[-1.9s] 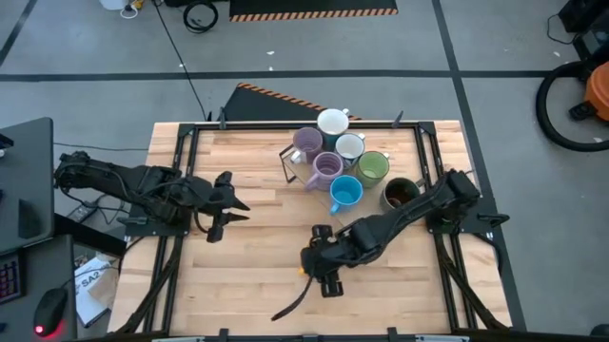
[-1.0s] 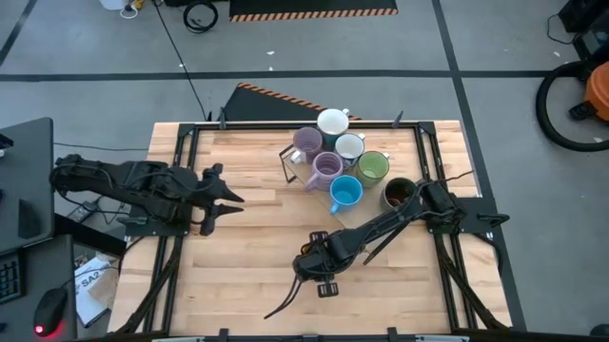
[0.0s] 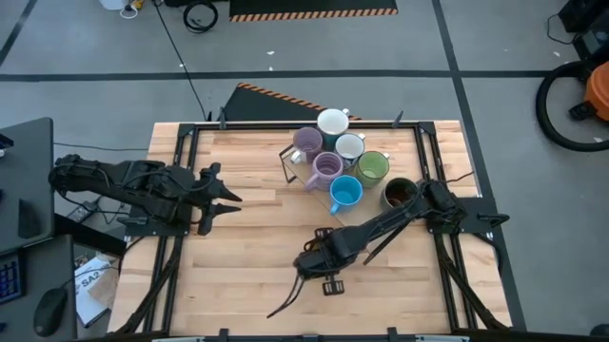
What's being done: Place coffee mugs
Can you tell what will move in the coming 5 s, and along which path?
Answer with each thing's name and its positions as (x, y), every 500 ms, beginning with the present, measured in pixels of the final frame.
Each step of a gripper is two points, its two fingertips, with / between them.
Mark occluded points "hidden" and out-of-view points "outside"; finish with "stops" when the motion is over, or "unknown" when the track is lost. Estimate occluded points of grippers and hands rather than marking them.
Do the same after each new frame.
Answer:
yellow mug: (319, 253) (345, 242) (362, 222) (370, 219) stops
robot's left gripper: (243, 201)/(242, 209) (243, 200)/(242, 208) (244, 198)/(244, 206) (245, 197)/(244, 205) (245, 196)/(245, 204) (245, 197)/(245, 205) (246, 195)/(246, 203) (247, 195)/(247, 201) (243, 188)/(243, 192) (244, 186)/(245, 190) (244, 185)/(244, 185)
robot's right gripper: (324, 268)/(324, 266) (346, 261)/(346, 259) (365, 240)/(364, 238) (372, 241)/(372, 238) (376, 241)/(375, 236) (376, 240)/(374, 235) (381, 241)/(379, 230) (386, 229)/(385, 217) (396, 186)/(395, 178) (399, 179)/(399, 174) (419, 174)/(418, 172)

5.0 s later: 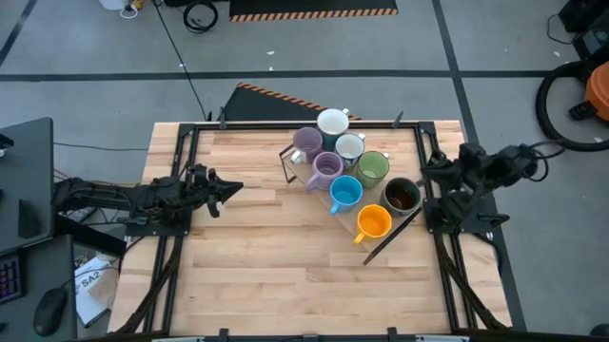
robot's right gripper: (419, 174)/(418, 172) (425, 185)/(424, 185) (454, 207)/(454, 207) (458, 226)/(458, 226) (468, 257)/(468, 257) (440, 245)/(439, 245) (433, 240)/(432, 239) (405, 206)/(405, 205) (400, 181)/(400, 180) (409, 168)/(409, 167) (417, 161)/(418, 160)

